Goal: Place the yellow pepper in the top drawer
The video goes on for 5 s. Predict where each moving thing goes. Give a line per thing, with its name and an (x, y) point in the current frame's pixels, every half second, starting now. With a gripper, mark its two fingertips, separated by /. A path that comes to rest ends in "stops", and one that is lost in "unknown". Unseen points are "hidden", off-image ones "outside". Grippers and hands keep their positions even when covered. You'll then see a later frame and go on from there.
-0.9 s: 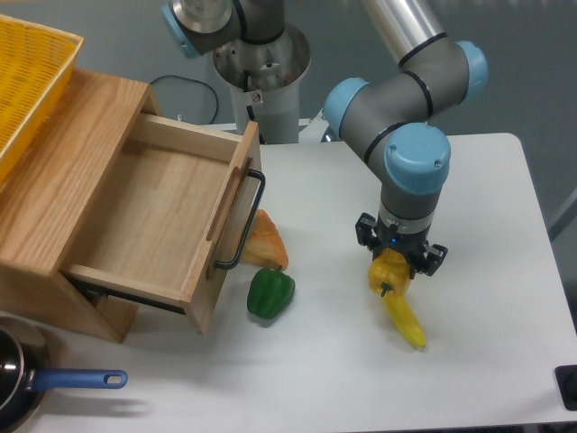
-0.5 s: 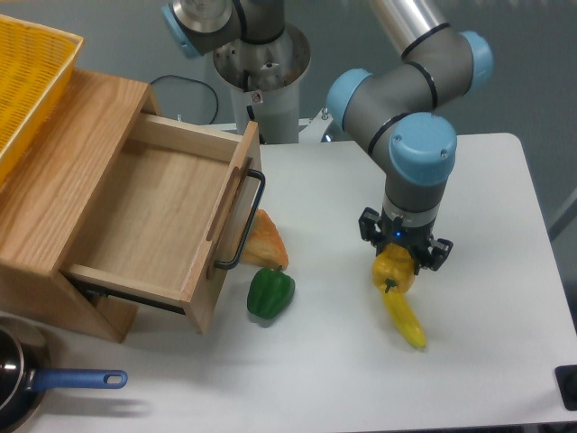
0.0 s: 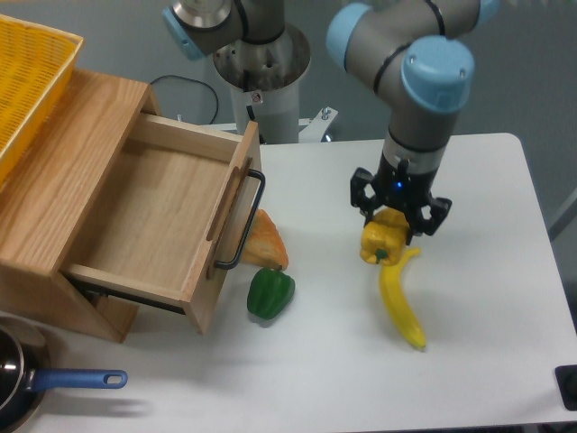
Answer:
yellow bell pepper: (384, 237) (357, 217) (327, 206) (273, 193) (207, 174) (172, 180) (161, 189) (168, 197) (174, 206) (178, 211) (178, 211)
robot gripper: (370, 223)/(408, 236) (339, 201)/(382, 214) (307, 189)/(353, 202) (252, 174)/(300, 188) (188, 155)/(234, 170) (156, 163)/(198, 179) (146, 174)/(187, 189) (146, 178)/(192, 195) (145, 182)/(198, 201) (164, 180)/(220, 202) (207, 171)/(263, 194)

